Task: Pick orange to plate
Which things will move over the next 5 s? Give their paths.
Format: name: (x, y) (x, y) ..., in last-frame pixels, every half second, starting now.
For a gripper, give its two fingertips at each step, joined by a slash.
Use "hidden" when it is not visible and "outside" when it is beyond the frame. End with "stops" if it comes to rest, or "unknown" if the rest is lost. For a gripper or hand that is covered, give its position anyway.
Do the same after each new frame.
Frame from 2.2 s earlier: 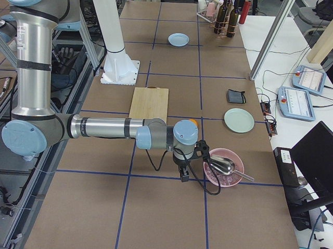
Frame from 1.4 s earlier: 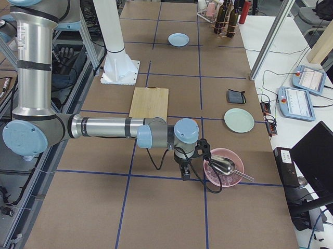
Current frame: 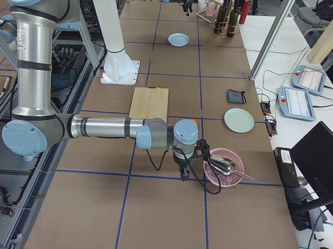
light blue plate: (178, 39) (178, 39) (178, 39) (178, 40) (179, 40) (181, 43) (185, 54) (189, 67) (190, 73) stops
robot's left gripper: (190, 14)/(187, 17) (185, 28)/(185, 30) (183, 32)/(182, 35) (181, 35)/(180, 37) (180, 37)/(180, 37) (182, 37)/(182, 38) (191, 47)/(191, 48) (193, 62)/(193, 62) (192, 67)/(192, 67) (193, 64)/(191, 67) (195, 43)/(191, 47)
robot's right gripper: (179, 159)/(183, 177) (178, 159)/(182, 177) (178, 159)/(182, 177) (178, 159)/(182, 177) (178, 160)/(181, 178) (177, 160)/(181, 178) (177, 160)/(180, 178) (176, 160)/(180, 178) (176, 160)/(180, 178) (177, 159)/(181, 177) (181, 147)/(186, 164)

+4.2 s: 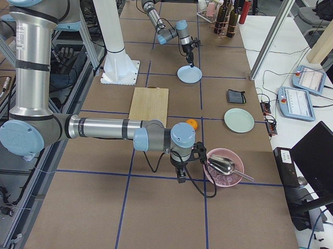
orange: (191, 125) hidden hidden hidden hidden (191, 125) (191, 125) (191, 125) (191, 125) (191, 125) (192, 113)
robot's left gripper: (192, 67)/(191, 67) (194, 57)/(191, 61) (194, 34)/(191, 38) (197, 19)/(195, 24) (196, 4)/(193, 8) outside/(184, 1) outside/(177, 0) stops
robot's right gripper: (176, 160)/(180, 178) (179, 155)/(184, 173) (182, 140)/(189, 156) (186, 129)/(194, 145) (191, 118)/(200, 133) (198, 101)/(207, 113) (195, 103)/(202, 115) (191, 114)/(196, 125) (189, 118)/(194, 129) stops

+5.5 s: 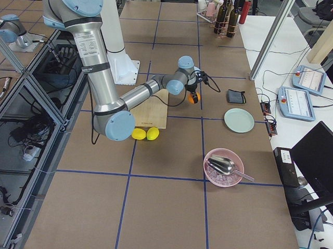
orange: (194, 98) (192, 87) (190, 76) (189, 71) stops
robot's right gripper: (192, 96)/(196, 104) (191, 70)/(193, 78) (191, 68)/(191, 74) (189, 70)/(190, 76) (190, 69)/(190, 76) (195, 65)/(196, 73) (203, 74)/(208, 83) (209, 107)/(218, 119) (198, 145)/(206, 160) (186, 167)/(190, 186) (188, 168)/(191, 187)

